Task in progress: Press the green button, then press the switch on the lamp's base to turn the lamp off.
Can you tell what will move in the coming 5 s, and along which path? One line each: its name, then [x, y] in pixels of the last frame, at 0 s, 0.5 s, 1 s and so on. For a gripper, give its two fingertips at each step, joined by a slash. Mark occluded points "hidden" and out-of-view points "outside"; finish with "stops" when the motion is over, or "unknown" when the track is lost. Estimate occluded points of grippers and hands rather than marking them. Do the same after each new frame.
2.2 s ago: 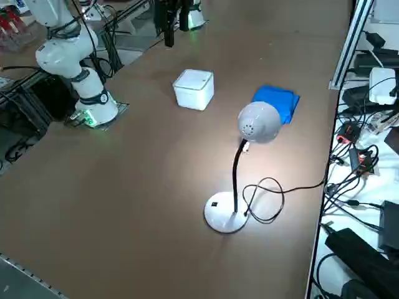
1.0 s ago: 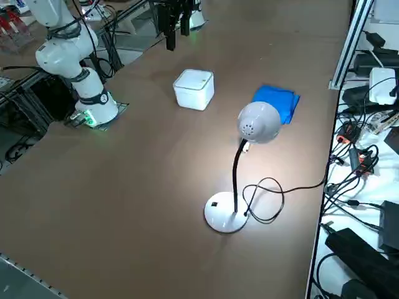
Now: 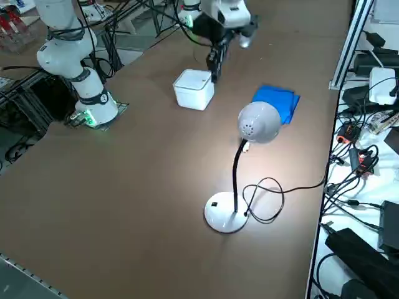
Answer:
gripper: [215, 80]/[215, 79] [234, 115]/[234, 114] [244, 126]/[244, 126] [245, 130]/[245, 130] [246, 133]/[246, 133] stops

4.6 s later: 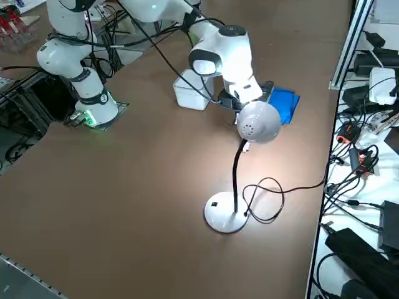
gripper: [246, 135]/[246, 135] [246, 135]/[246, 134] [244, 128]/[245, 127] [237, 103]/[237, 103] [205, 84]/[205, 83] [177, 123]/[177, 123] [196, 170]/[197, 169] [209, 198]/[210, 197] [210, 199]/[210, 199] stops

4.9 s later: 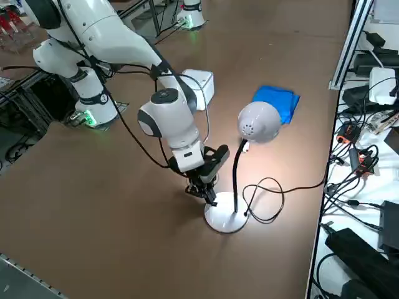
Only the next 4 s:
gripper: [211, 201]/[212, 201] [213, 201]/[213, 200] [213, 201]/[213, 201] [213, 201]/[213, 201] [202, 175]/[202, 175] [185, 116]/[186, 114] [198, 59]/[207, 49] [201, 47]/[213, 33] [190, 42]/[203, 29]

